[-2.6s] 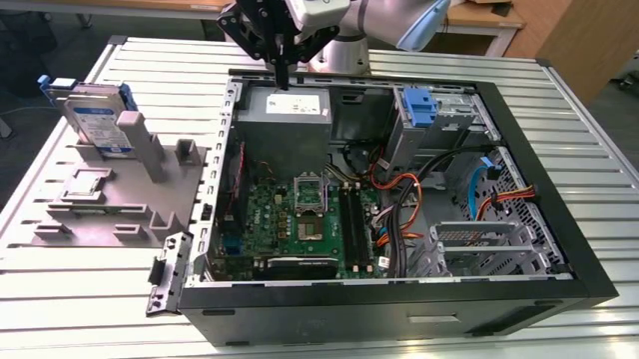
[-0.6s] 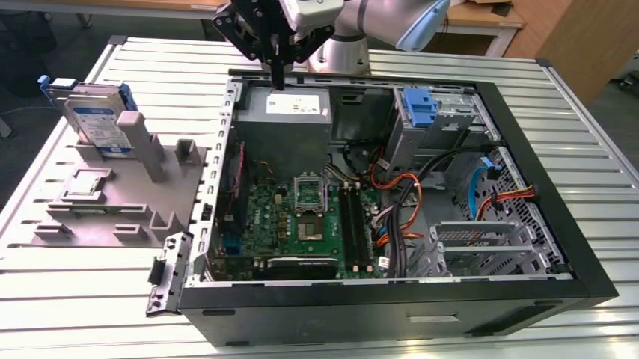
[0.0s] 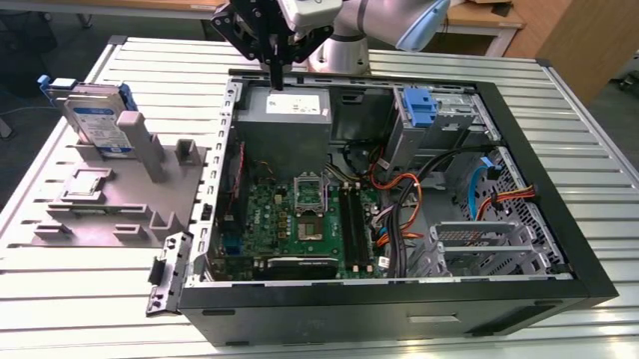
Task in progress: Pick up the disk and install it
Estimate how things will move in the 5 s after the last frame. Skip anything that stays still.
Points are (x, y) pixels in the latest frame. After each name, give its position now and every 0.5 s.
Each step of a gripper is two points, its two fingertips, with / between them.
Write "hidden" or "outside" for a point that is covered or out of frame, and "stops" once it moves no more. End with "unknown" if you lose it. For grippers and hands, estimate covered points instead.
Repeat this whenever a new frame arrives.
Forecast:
gripper: (281, 88)/(281, 88) (280, 88)/(280, 88) (279, 88)/(279, 88) (278, 88)/(277, 88) (277, 88)/(276, 88) (275, 88)/(275, 88) (274, 88)/(274, 88) (273, 88)/(273, 88) (272, 88)/(271, 88) stops

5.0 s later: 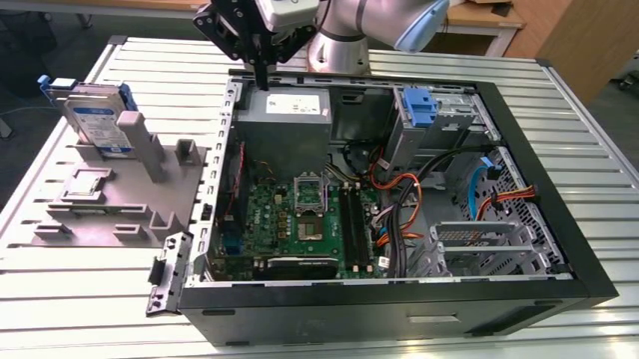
gripper: (267, 88)/(267, 88) (266, 88)/(265, 88) (265, 88)/(265, 88) (263, 89)/(263, 89) (263, 89)/(263, 89) (261, 89)/(261, 89) (260, 89)/(260, 89) (259, 89)/(259, 89) (253, 89)/(253, 89) stops

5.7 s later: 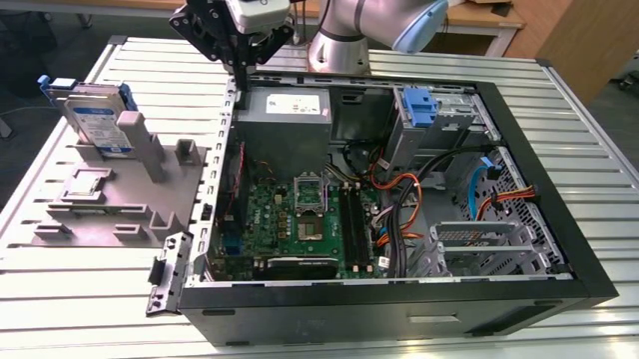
gripper: (248, 89)/(247, 89) (246, 90)/(246, 90) (245, 90)/(245, 90) (244, 90)/(244, 90) (243, 90)/(243, 90) (242, 90)/(242, 90) (240, 90)/(240, 90) (238, 90)/(238, 90) stops

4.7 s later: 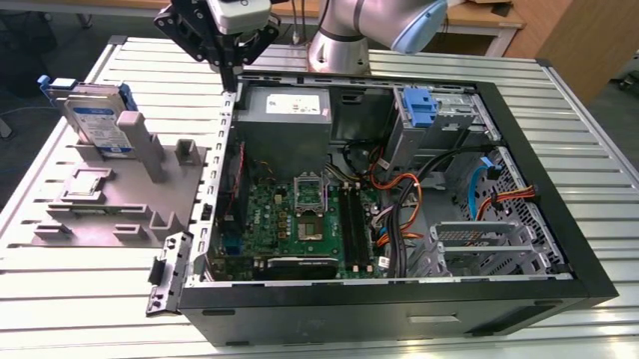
gripper: (235, 90)/(235, 90) (234, 90)/(234, 90) (233, 90)/(233, 90) (232, 90)/(232, 90) (230, 90)/(229, 90) (226, 90)/(226, 90) (222, 90)/(222, 90) stops

